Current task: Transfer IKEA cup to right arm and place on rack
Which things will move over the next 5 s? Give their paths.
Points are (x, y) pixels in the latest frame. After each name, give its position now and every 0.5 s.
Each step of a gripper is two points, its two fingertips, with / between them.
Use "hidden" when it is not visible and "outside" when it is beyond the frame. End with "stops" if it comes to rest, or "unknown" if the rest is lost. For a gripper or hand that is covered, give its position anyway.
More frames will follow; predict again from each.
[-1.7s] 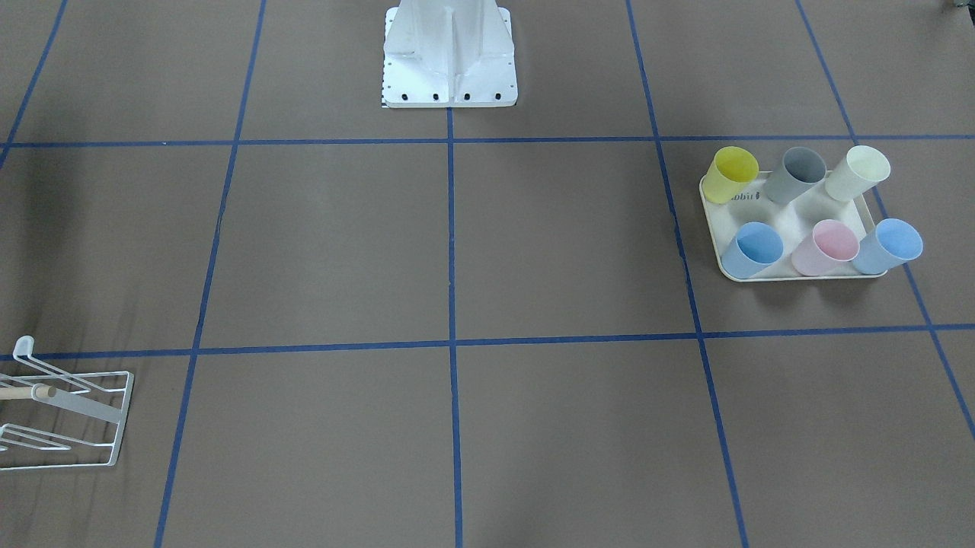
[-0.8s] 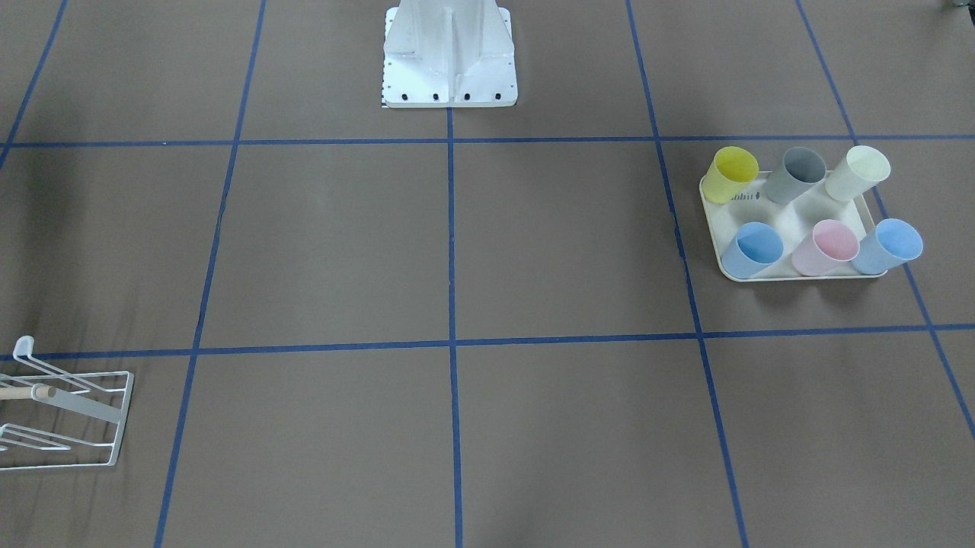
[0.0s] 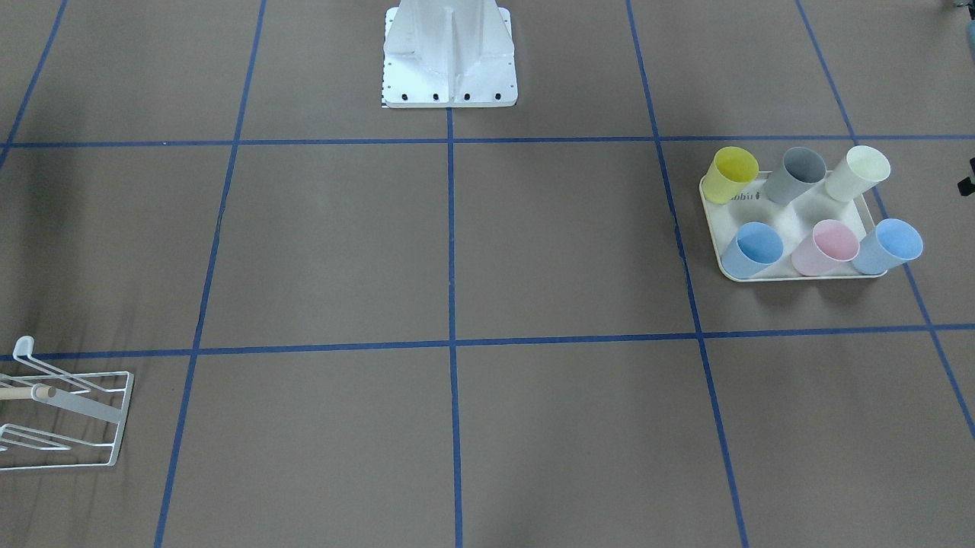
white cup: (858, 174) (858, 174) (858, 174) (858, 174) (859, 173) (861, 172) (898, 166) (886, 164) (776, 173) (665, 182) (574, 172)
robot's left gripper: outside/(956, 191) (967, 191)/(914, 183) (939, 178)/(890, 173) (920, 177)/(874, 172) (907, 173)/(869, 169) (887, 170)/(881, 169) (930, 153)/(928, 153) (942, 151)/(941, 152) (843, 171)/(842, 172) (698, 175)/(697, 175) (585, 157)/(585, 157)
robot's right gripper: outside outside outside outside outside outside outside (1, 255)/outside (75, 262)/(19, 283) (153, 220)/(118, 245) (223, 164)/(206, 199)

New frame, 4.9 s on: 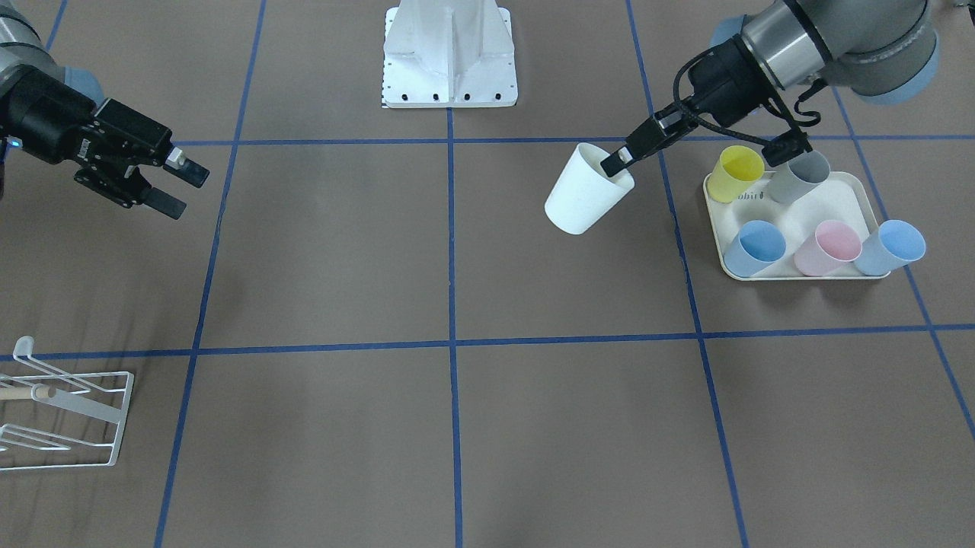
white cup: (587, 189) (541, 131) (496, 73) (471, 40) (466, 32) (456, 26) (446, 22) (438, 19) (433, 18) (427, 17) (344, 76)
robot's left gripper: (607, 170)/(607, 170) (526, 102)/(526, 102) (484, 39)/(483, 39) (504, 26)/(504, 26) (488, 12)/(488, 13) (470, 3)/(471, 3) (465, 0)/(466, 1) outside outside outside (523, 32)/(542, 35)
robot's right gripper: (203, 184)/(181, 214) (272, 112)/(265, 157) (349, 37)/(345, 95) outside/(392, 54) outside/(412, 48) outside/(418, 48) outside/(421, 45) outside/(424, 41) outside/(425, 31) outside/(422, 30) (353, 42)/(360, 89)

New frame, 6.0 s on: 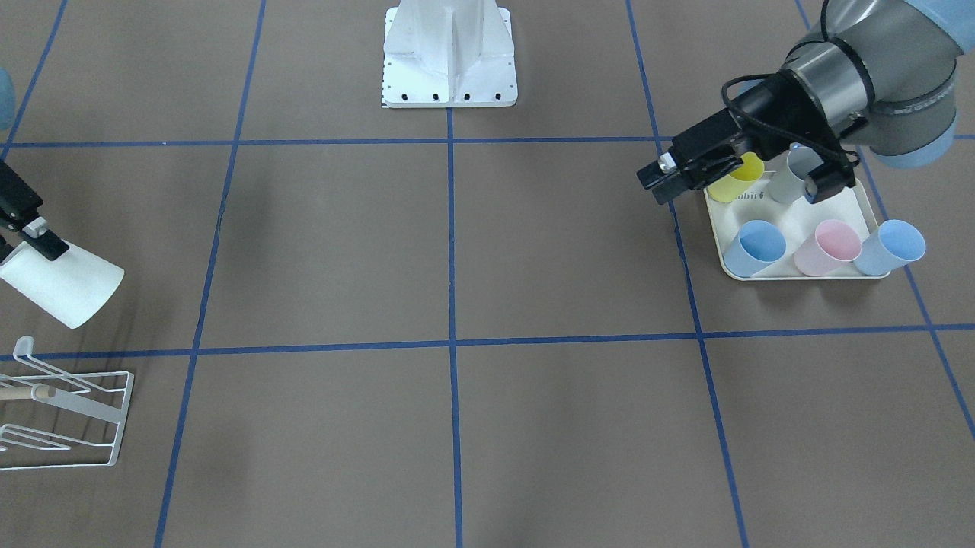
white cup: (64, 282) (13, 297) (6, 295) (10, 307) (17, 322) (24, 332) (32, 342) (39, 348) (46, 351) stops
robot's left gripper: (649, 195)/(636, 178) (746, 241)/(725, 229) (831, 259)/(799, 249) (874, 250)/(834, 239) (876, 243)/(835, 232) (876, 240)/(835, 229) (876, 239)/(835, 228) (876, 239)/(836, 228) (887, 244)/(842, 231) (963, 238)/(907, 232) outside/(930, 217)
robot's right gripper: (62, 258)/(36, 278) outside outside outside (2, 312)/outside (6, 325)/outside (22, 335)/outside (41, 338)/outside (49, 334)/outside (56, 323)/outside (72, 308)/(2, 323)

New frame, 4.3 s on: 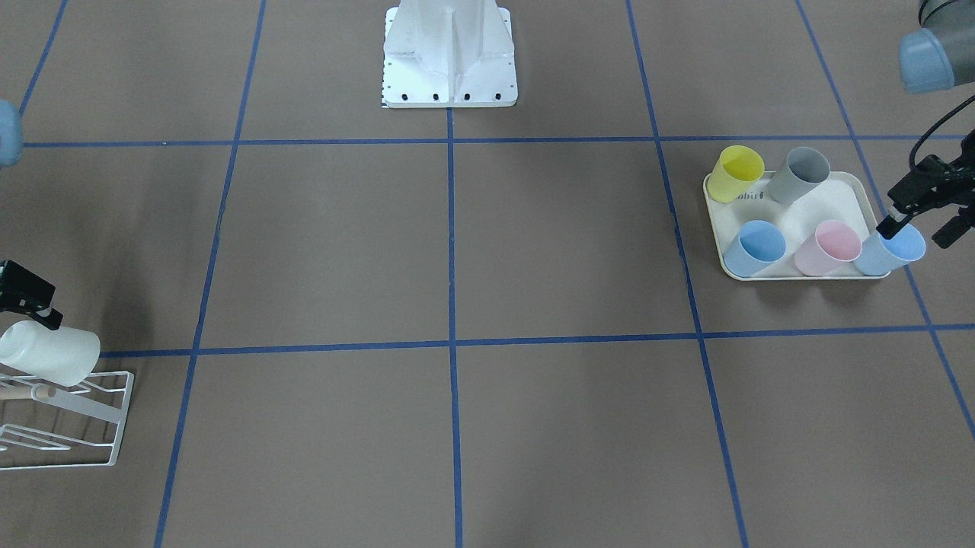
light blue cup: (891, 247) (891, 247) (891, 247) (891, 247) (891, 247) (900, 243) (910, 240) (921, 233) (927, 191) (836, 174) (741, 152)
robot's left gripper: (934, 244)/(882, 234) outside/(930, 220) outside/(930, 219) outside/(933, 241) (966, 245)/(920, 244) (934, 242)/(896, 240) (900, 240)/(897, 239) (943, 233)/(942, 233) (959, 188)/(958, 188) (902, 136)/(901, 136) (749, 161)/(748, 161)
robot's right gripper: (53, 329)/outside (64, 318)/outside (87, 292)/(20, 307) (108, 284)/(43, 299) (115, 284)/(50, 299) (117, 283)/(53, 298) (118, 284)/(54, 299) (119, 289)/(55, 303) (126, 289)/(61, 305) (146, 288)/(82, 303) (209, 265)/(148, 280)

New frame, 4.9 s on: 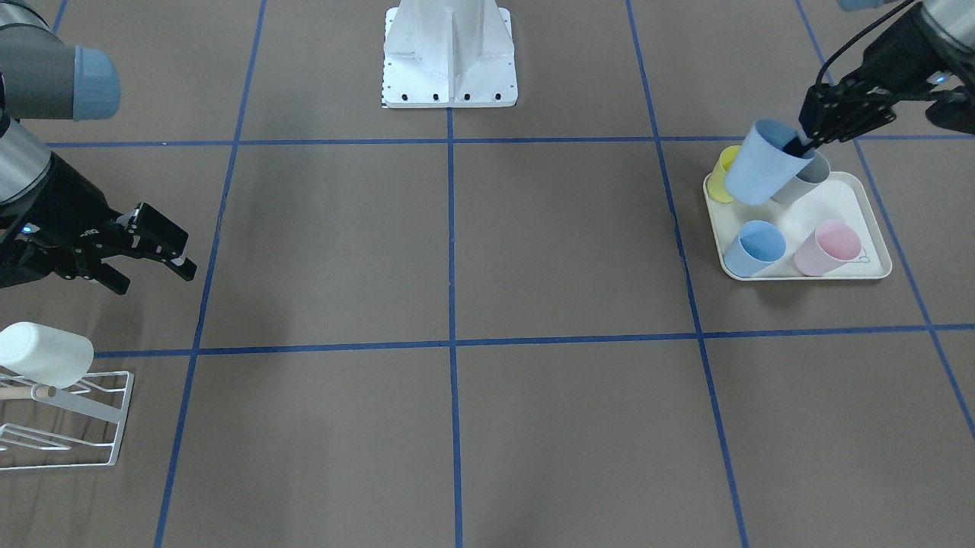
light blue cup: (766, 163) (678, 126) (590, 89) (501, 52) (487, 33) (477, 15) (469, 0) (466, 1) (463, 1) (455, 4) (415, 22)
robot's left gripper: (788, 156)/(787, 156) (640, 143)/(639, 143) (522, 101)/(521, 100) (509, 59)/(509, 58) outside outside outside outside outside outside (550, 68)/(577, 41)
robot's right gripper: (190, 276)/(127, 290) (278, 218)/(223, 240) (328, 133)/(292, 172) (361, 35)/(342, 98) outside/(407, 41) outside/(423, 6) outside/(429, 4) outside/(432, 2) outside outside outside/(386, 42)

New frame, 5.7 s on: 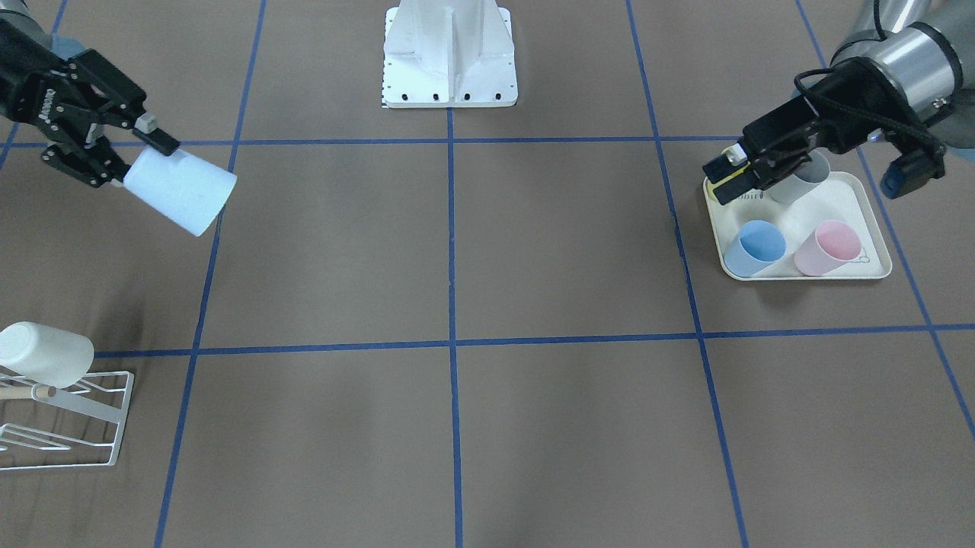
light blue cup: (181, 189) hidden hidden hidden hidden hidden hidden hidden hidden hidden (6, 364)
robot's left gripper: (714, 197)/(705, 175) (807, 239)/(785, 219) (868, 253)/(838, 235) (880, 253)/(849, 235) (880, 252)/(849, 235) (879, 252)/(848, 234) (879, 251)/(849, 234) (879, 250)/(849, 234) (880, 246)/(850, 232) (905, 249)/(865, 237) (941, 250)/(889, 247)
robot's right gripper: (172, 155)/(154, 193) outside outside outside outside outside outside outside outside outside (3, 341)/outside

